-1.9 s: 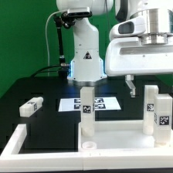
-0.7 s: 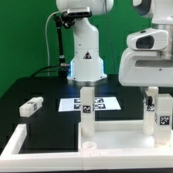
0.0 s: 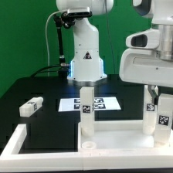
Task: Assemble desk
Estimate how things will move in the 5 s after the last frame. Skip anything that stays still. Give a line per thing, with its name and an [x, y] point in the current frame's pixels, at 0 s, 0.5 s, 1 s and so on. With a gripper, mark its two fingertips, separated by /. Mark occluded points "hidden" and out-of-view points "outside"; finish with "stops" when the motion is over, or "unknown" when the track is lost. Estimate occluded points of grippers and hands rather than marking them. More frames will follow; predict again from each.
white square tabletop: [126, 139] [127, 139] [127, 139] [127, 139] [127, 139] [127, 139] [124, 138] [116, 136] [121, 137] [126, 139] [126, 139]
white table leg: [87, 111] [88, 111] [88, 111] [88, 111] [88, 111] [88, 111] [88, 110] [88, 106] [88, 109] [88, 111] [88, 111]
white table leg: [164, 120] [161, 121] [165, 121] [165, 121] [165, 121] [164, 121] [159, 121] [148, 121] [155, 121] [162, 121] [163, 121]
gripper: [160, 104]/outside [156, 106]/[166, 109] [165, 105]/[170, 109] [160, 104]/outside [154, 106]/outside [157, 109]/outside [156, 107]/[169, 110] [151, 109]/[156, 112] outside [171, 110]/outside [158, 112]/outside

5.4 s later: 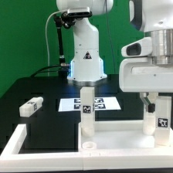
gripper: [154, 113]/outside [158, 113]/outside [157, 112]/[166, 116] [161, 112]/[163, 116] [158, 111]/outside [151, 112]/outside [151, 113]/outside [157, 112]/[167, 115] [161, 111]/[163, 115] [161, 110]/[161, 117] [164, 106]/outside

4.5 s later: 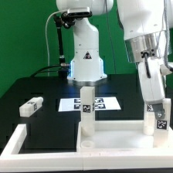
white square tabletop: [125, 139] [125, 139] [123, 139] [118, 138] [117, 138] [114, 139] stops
white table leg: [88, 111] [88, 111] [85, 111] [81, 110] [80, 110] [78, 111] [78, 111] [78, 111] [78, 111] [78, 111] [80, 110]
white table leg: [151, 110] [151, 110] [148, 110] [145, 109] [144, 109] [141, 110] [141, 110] [141, 110] [141, 110] [141, 110] [143, 110]
white table leg: [162, 123] [162, 123] [160, 123] [156, 124] [155, 123] [151, 123] stops
gripper: [161, 110]/[161, 117] [164, 106]/outside [153, 110]/outside [158, 111]/outside [166, 111]/[166, 111] [166, 111]/[170, 111] [157, 96]/outside [155, 88]/outside [139, 96]/[171, 96] [135, 107]/[166, 108] [143, 108]/[157, 109]

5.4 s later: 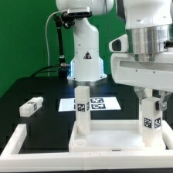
white square tabletop: [117, 138] [121, 137] [117, 130] [114, 137] stops
white table leg: [82, 110] [87, 109] [92, 94] [82, 108] stops
white table leg: [146, 110] [150, 110] [154, 108] [144, 109] stops
white table leg: [152, 122] [158, 123] [158, 123] [151, 122] stops
gripper: [148, 106]/[159, 109] [159, 107]/[162, 111] [165, 107]/[164, 111] [165, 105]/[164, 114] [157, 90]/[159, 97] [151, 85]/[153, 91] [122, 78]/[127, 81] [98, 72]/[113, 71] [78, 74]/[101, 71] [40, 80]/[64, 76] [32, 87]/[54, 83]

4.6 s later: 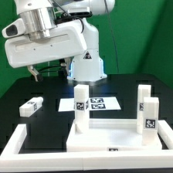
white table leg: [31, 107] [31, 107] [31, 107] [31, 107] [31, 107] [31, 107] [32, 107] [28, 95] [24, 88] [28, 79] [28, 83]
gripper: [41, 80]/[65, 76] [26, 89]/[47, 86] [19, 94]/[38, 91] [7, 104]/[25, 104] [12, 107]/[30, 107] [20, 109]/[35, 109] [23, 109]/[31, 109] [21, 105]/[29, 105] [15, 86]/[24, 86] [19, 77]/[29, 77] [15, 76]/[26, 76]

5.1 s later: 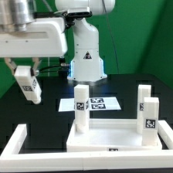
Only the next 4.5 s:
white table leg: [28, 84] [55, 84] [70, 88] [82, 92] [77, 94] [73, 102] [78, 113] [80, 117] [79, 119] [78, 119]
gripper: [17, 76]/[29, 76] [56, 68]/[69, 69] [64, 73]/[78, 74] [77, 73]/[91, 73] [68, 76]/[81, 76] [67, 86]/[80, 86] [73, 98]/[86, 99] [73, 102]/[86, 103] [74, 104]/[87, 104] [66, 103]/[95, 105]

